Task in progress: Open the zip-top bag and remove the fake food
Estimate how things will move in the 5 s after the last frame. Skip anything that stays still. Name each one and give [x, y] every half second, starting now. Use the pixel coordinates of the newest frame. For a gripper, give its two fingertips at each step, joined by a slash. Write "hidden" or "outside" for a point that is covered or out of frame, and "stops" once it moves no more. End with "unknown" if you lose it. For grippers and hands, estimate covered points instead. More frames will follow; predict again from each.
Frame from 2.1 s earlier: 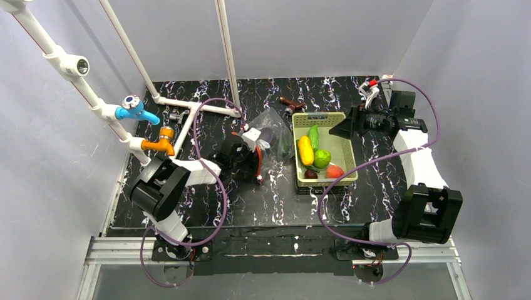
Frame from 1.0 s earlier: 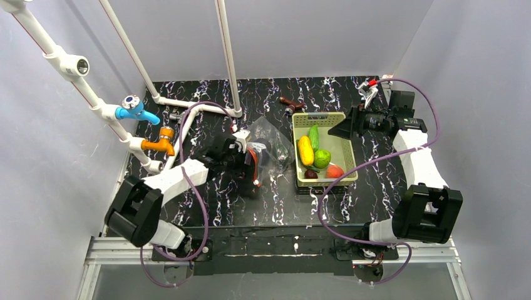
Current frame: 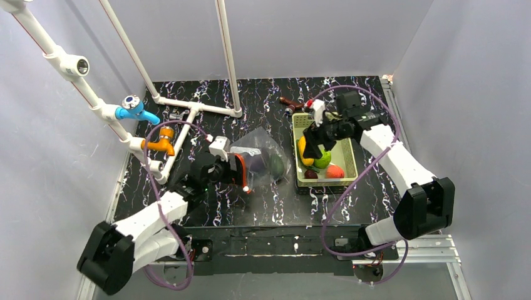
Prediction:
clear zip-top bag with orange zipper: [261, 160] [259, 171] [259, 173] [258, 171] [254, 170] [255, 169] [257, 168] [257, 168] [258, 166] [262, 166] [264, 165]
purple fake eggplant: [251, 162] [252, 172] [252, 174] [252, 174] [249, 173] [248, 172] [249, 170] [250, 170] [250, 168] [254, 167] [256, 166]
dark green fake avocado: [276, 166] [274, 178] [276, 178] [276, 177] [272, 176] [272, 176] [275, 175] [275, 174] [276, 173] [277, 170] [280, 169]
robot's left gripper: [233, 164]/[250, 170] [229, 182]/[248, 186] [237, 181]/[248, 184] [233, 182]/[250, 186] [225, 181]/[245, 184] [240, 176]/[244, 176] [237, 181]/[239, 180] [234, 176]/[244, 179] [237, 163]/[248, 169] [239, 163]/[252, 170] [245, 165]/[256, 172]
robot's right gripper: [304, 156]/[314, 144] [275, 175]/[274, 159] [257, 175]/[257, 157] [257, 166]/[259, 147] [262, 169]/[263, 152] [259, 160]/[260, 141] [259, 162]/[264, 146] [264, 155]/[271, 141] [264, 157]/[273, 145] [262, 157]/[272, 148] [262, 158]/[273, 150]

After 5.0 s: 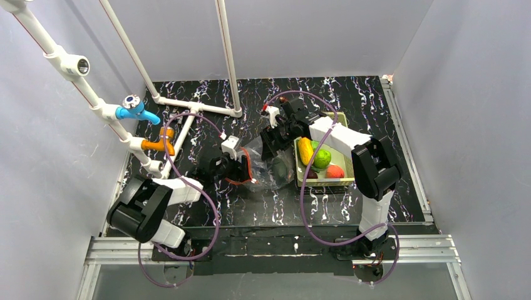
clear zip-top bag with orange zipper: [264, 165] [263, 164] [259, 159] [254, 152] [250, 146] [249, 152] [260, 152] [252, 165] [250, 171] [248, 177] [246, 180]
purple fake eggplant: [256, 166] [254, 164] [252, 159] [249, 152] [247, 145] [246, 149] [250, 142] [243, 158] [235, 168] [227, 177] [304, 147]
dark green fake avocado: [280, 169] [278, 168] [274, 165] [269, 161] [264, 158] [265, 167] [272, 167] stops
robot's left gripper: [244, 163]/[255, 170] [249, 167]/[254, 170] [239, 161]/[246, 166] [235, 163]/[243, 165] [239, 150]/[247, 147] [249, 167]/[256, 165] [241, 160]/[249, 160] [227, 169]/[235, 170] [213, 196]/[221, 197] [223, 181]/[229, 183] [285, 152]/[292, 154]
robot's right gripper: [262, 158]/[273, 150] [262, 158]/[273, 151] [264, 157]/[275, 150] [272, 145]/[283, 136] [278, 151]/[286, 137] [275, 156]/[278, 142] [279, 158]/[282, 145] [280, 158]/[283, 144] [283, 155]/[286, 141] [307, 139]/[315, 125] [333, 127]/[346, 116]

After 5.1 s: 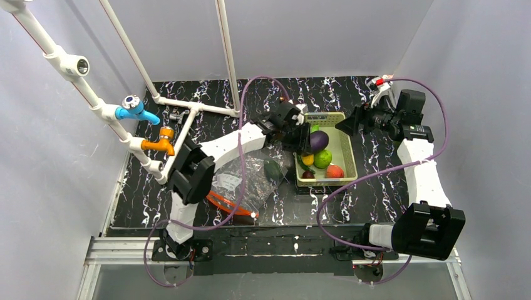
clear zip-top bag with orange zipper: [246, 181] [246, 181] [246, 181] [246, 180] [248, 178] [248, 178] [254, 169] [253, 162] stops
purple fake eggplant: [314, 143] [330, 141] stops
dark green fake avocado: [273, 170] [273, 170] [273, 170] [273, 170] [273, 170] [273, 170] [279, 163] [282, 159] stops
robot's left gripper: [304, 149]/[312, 151] [303, 138]/[323, 142] [283, 134]/[302, 146] [251, 169]/[266, 183] [235, 205]/[240, 208] [231, 216]/[231, 216] [232, 194]/[245, 196] [237, 180]/[254, 185] [224, 180]/[233, 183] [226, 190]/[230, 190] [234, 176]/[239, 175]
robot's right gripper: [336, 124]/[349, 117] [339, 123]/[352, 118] [338, 126]/[351, 121] [329, 134]/[336, 126] [320, 141]/[326, 133] [312, 148]/[316, 141] [304, 152]/[309, 145] [295, 160]/[301, 149] [294, 161]/[299, 148] [286, 162]/[290, 149] [279, 154]/[288, 141]

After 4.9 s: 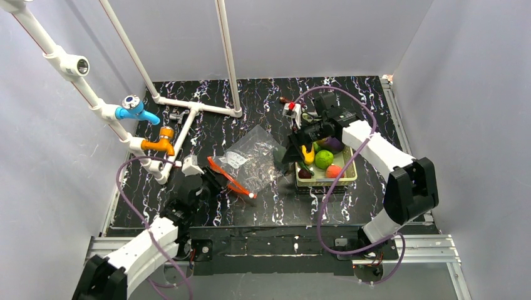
clear zip-top bag with orange zipper: [252, 162] [253, 158] [256, 159] [259, 160] [262, 162] [265, 162] [267, 161] [267, 167] [268, 173] stops
dark green fake avocado: [282, 159] [283, 160] [283, 160] [281, 162] [278, 164] [278, 165] [281, 166] [279, 170] [278, 173] [270, 177] [266, 176]
robot's left gripper: [226, 177]/[230, 175] [235, 174]/[241, 172] [245, 170]/[251, 168] [255, 172]/[261, 169] [259, 165]/[265, 161] [256, 167]/[263, 162] [261, 165]/[268, 160] [260, 173]/[267, 166] [257, 180]/[262, 175] [264, 180]/[270, 175] [269, 177]/[275, 170]
robot's right gripper: [281, 161]/[286, 149] [277, 151]/[286, 137] [277, 159]/[286, 146] [275, 165]/[284, 153] [264, 171]/[269, 162] [272, 158]/[280, 148] [273, 169]/[282, 160] [268, 173]/[275, 168] [278, 176]/[289, 166] [277, 189]/[288, 180] [273, 190]/[284, 183]

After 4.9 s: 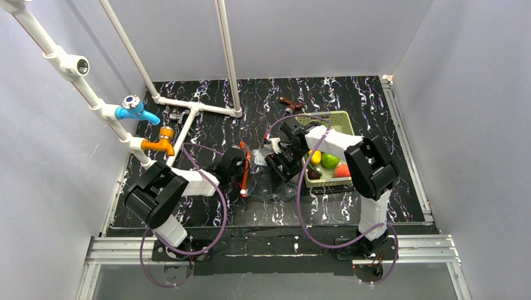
clear zip-top bag with orange zipper: [269, 174] [272, 174] [265, 176] [258, 178] [251, 180] [241, 181] [237, 174] [254, 151] [261, 146] [261, 152] [261, 159]
dark green fake avocado: [266, 177] [265, 175] [255, 170] [244, 165] [234, 160] [224, 152] [231, 144] [248, 123] [256, 126] [255, 138] [255, 150]
robot's left gripper: [269, 180]/[275, 172] [274, 185]/[280, 175] [278, 182]/[282, 177] [263, 174]/[269, 171] [237, 157]/[245, 159] [219, 150]/[228, 150] [230, 140]/[239, 142] [247, 100]/[256, 103] [242, 120]/[250, 124] [225, 127]/[235, 130] [269, 140]/[276, 141]
robot's right gripper: [272, 190]/[282, 184] [272, 189]/[282, 183] [273, 187]/[284, 182] [276, 179]/[285, 173] [283, 170]/[290, 165] [286, 165]/[294, 161] [288, 163]/[295, 159] [292, 159]/[299, 156] [293, 156]/[301, 153] [302, 144]/[316, 138] [317, 136]/[331, 128]

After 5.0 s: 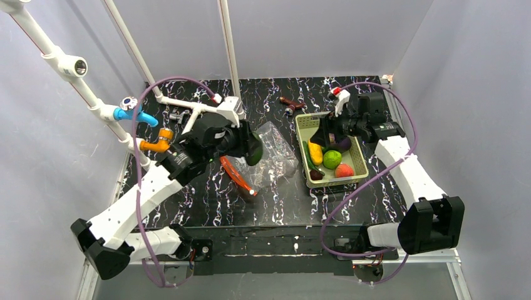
dark green fake avocado: [254, 150] [294, 151] [313, 157] [314, 161] stops
robot's left gripper: [251, 140]/[259, 142] [298, 141]/[304, 140] [308, 143]/[324, 141] [290, 135]/[309, 139] [237, 136]/[259, 149] [200, 150]/[225, 161] [187, 154]/[213, 163] [184, 155]/[210, 162] [185, 153]/[211, 161] [186, 156]/[212, 164] [189, 157]/[214, 166]
robot's right gripper: [311, 139]/[324, 130] [329, 131]/[342, 124] [331, 130]/[345, 123] [332, 131]/[345, 123] [346, 128]/[362, 119] [362, 130]/[381, 123] [368, 130]/[391, 124] [370, 129]/[393, 124] [363, 130]/[384, 122] [363, 129]/[383, 121] [355, 132]/[372, 123]

